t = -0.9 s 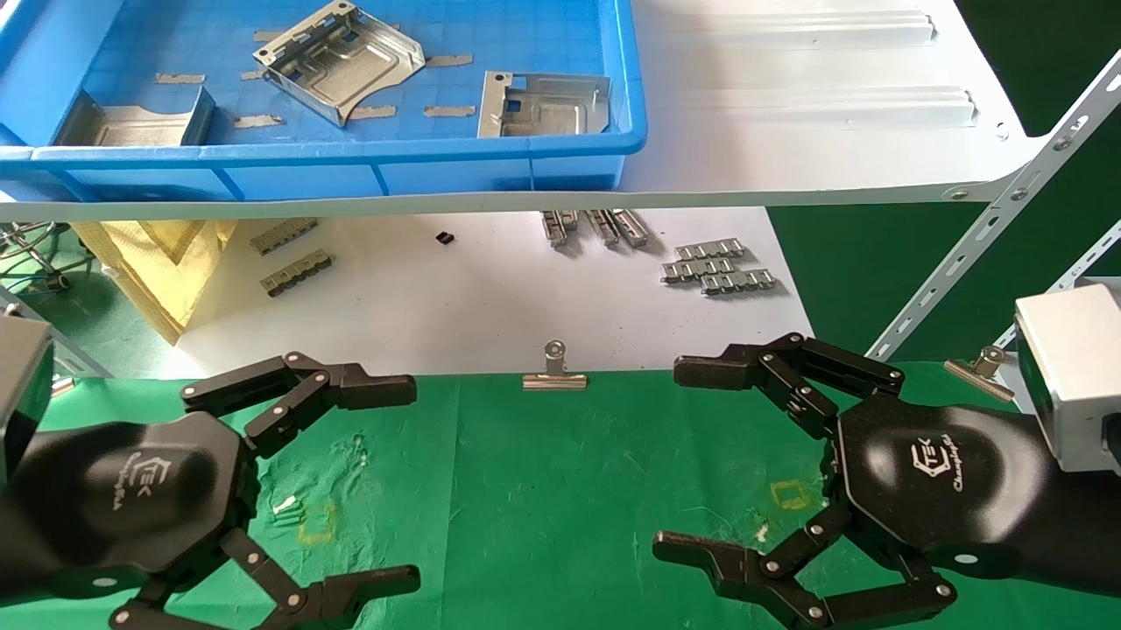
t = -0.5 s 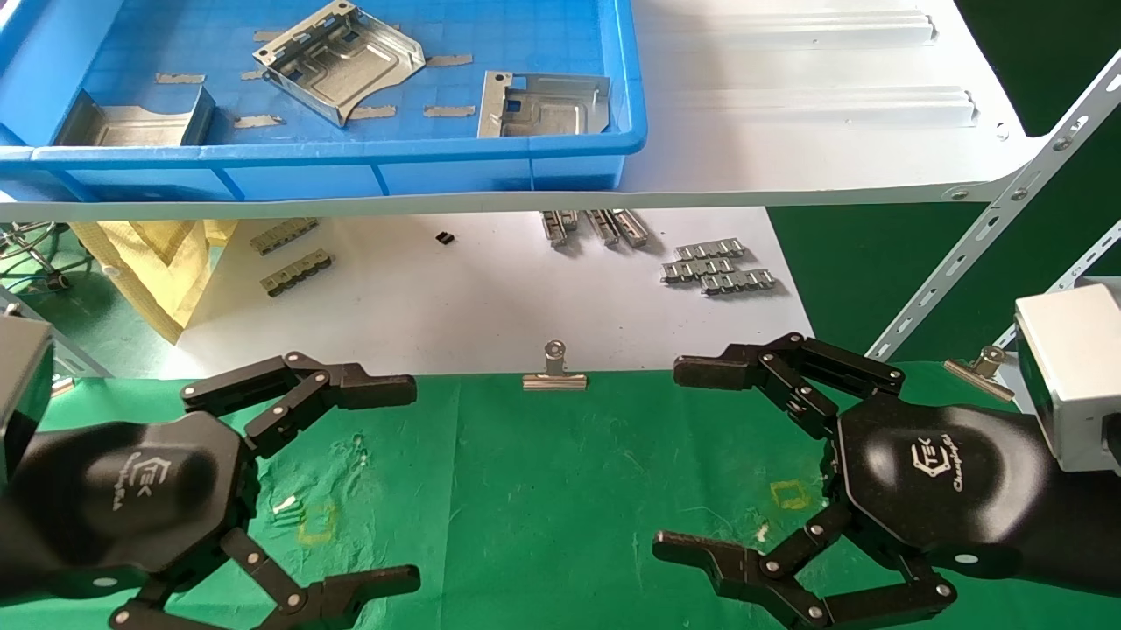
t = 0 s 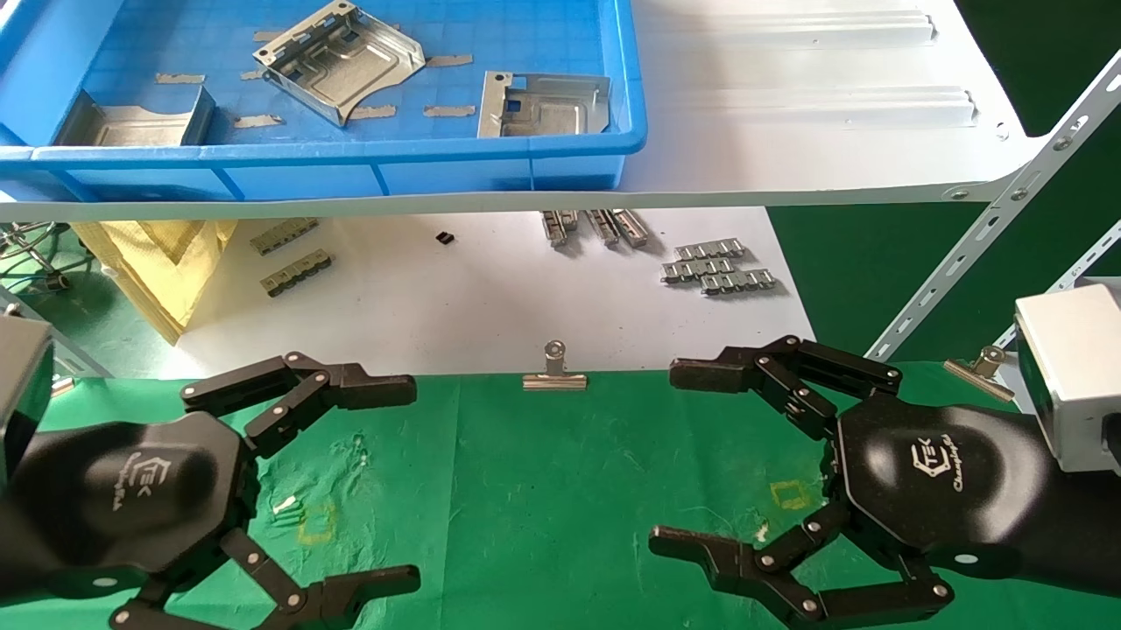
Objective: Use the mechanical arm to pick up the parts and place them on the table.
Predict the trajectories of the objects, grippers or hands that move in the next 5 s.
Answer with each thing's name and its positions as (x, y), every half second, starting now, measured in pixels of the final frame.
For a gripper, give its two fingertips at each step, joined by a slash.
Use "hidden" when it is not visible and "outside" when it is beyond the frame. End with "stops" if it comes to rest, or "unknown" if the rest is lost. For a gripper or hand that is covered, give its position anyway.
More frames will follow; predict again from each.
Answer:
stamped metal bracket: (340, 63) (340, 63) (340, 63) (340, 63) (340, 63) (340, 63) (340, 63) (328, 44) (323, 15) (328, 37) (329, 119)
blue plastic bin: (315, 91) (315, 91) (315, 91) (315, 91) (315, 91) (315, 91) (315, 91) (308, 91) (296, 91) stops
robot's left gripper: (412, 559)/(410, 405) (412, 559)/(410, 405) (412, 559)/(410, 405) (405, 431)/(388, 301) (394, 50)/outside (350, 34)/outside (325, 45)/(267, 1) (297, 31)/(259, 7) (288, 0)/outside outside (298, 72)/(291, 57)
robot's right gripper: (719, 519)/(723, 389) (707, 498)/(711, 401) (696, 465)/(698, 426) (694, 449)/(695, 440) (694, 448)/(694, 441) (694, 448)/(694, 441) (694, 448)/(694, 441) (694, 452)/(695, 437) (698, 476)/(701, 417) (711, 507)/(716, 396) (721, 522)/(724, 388)

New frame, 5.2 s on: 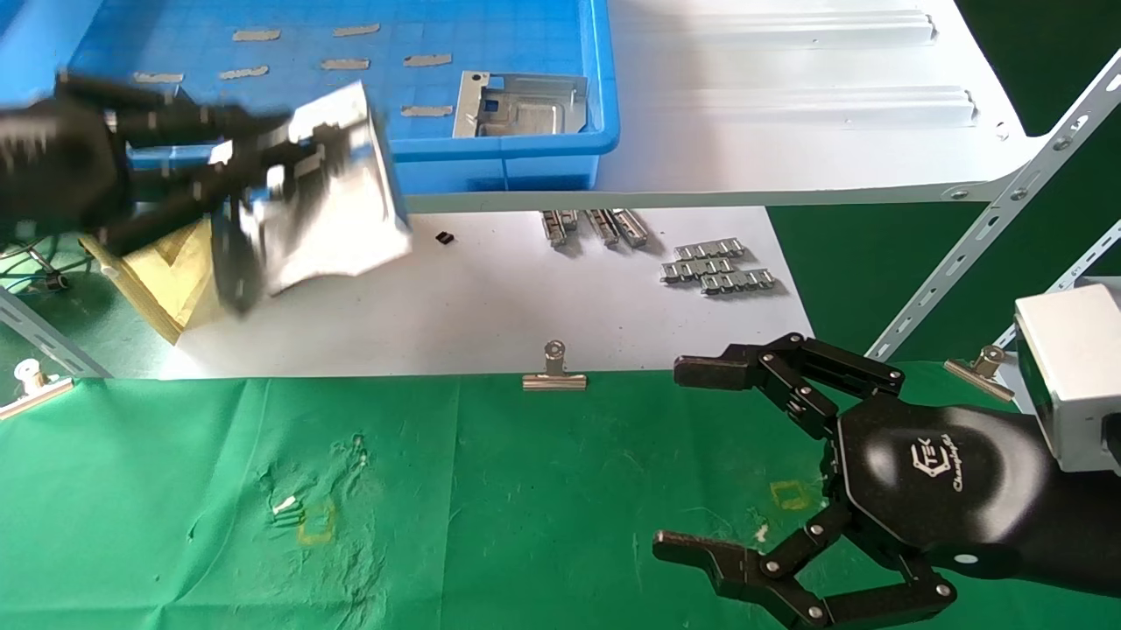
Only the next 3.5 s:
stamped metal bracket: (310, 196) (312, 408) (315, 499) stops
robot's left gripper: (295, 164)/(289, 148) (322, 386)/(322, 373) (319, 457)/(319, 444) (321, 441)/(320, 421) (321, 406)/(305, 362) (325, 417)/(300, 347) (345, 414)/(318, 329) (367, 424)/(345, 327)

